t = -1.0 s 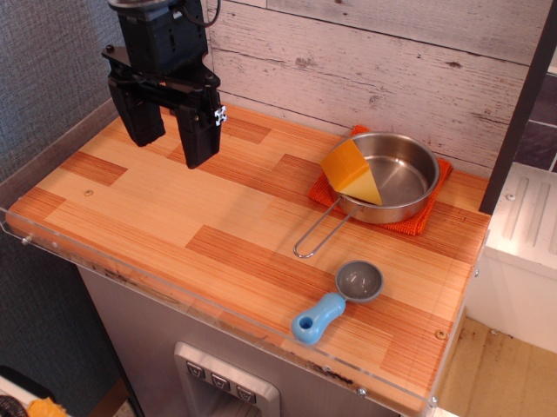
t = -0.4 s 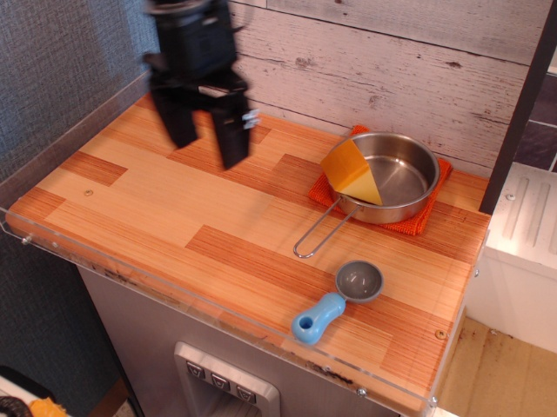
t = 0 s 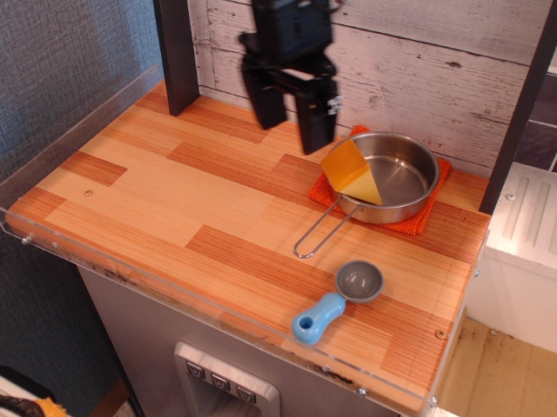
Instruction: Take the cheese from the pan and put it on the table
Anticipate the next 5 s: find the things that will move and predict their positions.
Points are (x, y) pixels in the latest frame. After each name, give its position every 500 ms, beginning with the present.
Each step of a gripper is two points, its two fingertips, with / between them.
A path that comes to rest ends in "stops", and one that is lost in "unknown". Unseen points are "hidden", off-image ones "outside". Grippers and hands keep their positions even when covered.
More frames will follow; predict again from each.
yellow cheese wedge: (352, 173) (352, 173) (351, 174) (351, 178) (313, 159) (266, 133) (222, 119) (183, 122) (144, 125) (153, 152) (155, 157)
black robot gripper: (273, 124)/(317, 149) (312, 131)/(349, 160) (338, 141)/(370, 170) (344, 154)/(373, 178) (302, 138)/(336, 158) (248, 115)/(290, 130) (201, 104)/(245, 115) (163, 108)/(203, 119) (124, 113)/(161, 123) (124, 109)/(166, 119) (138, 89)/(184, 102)

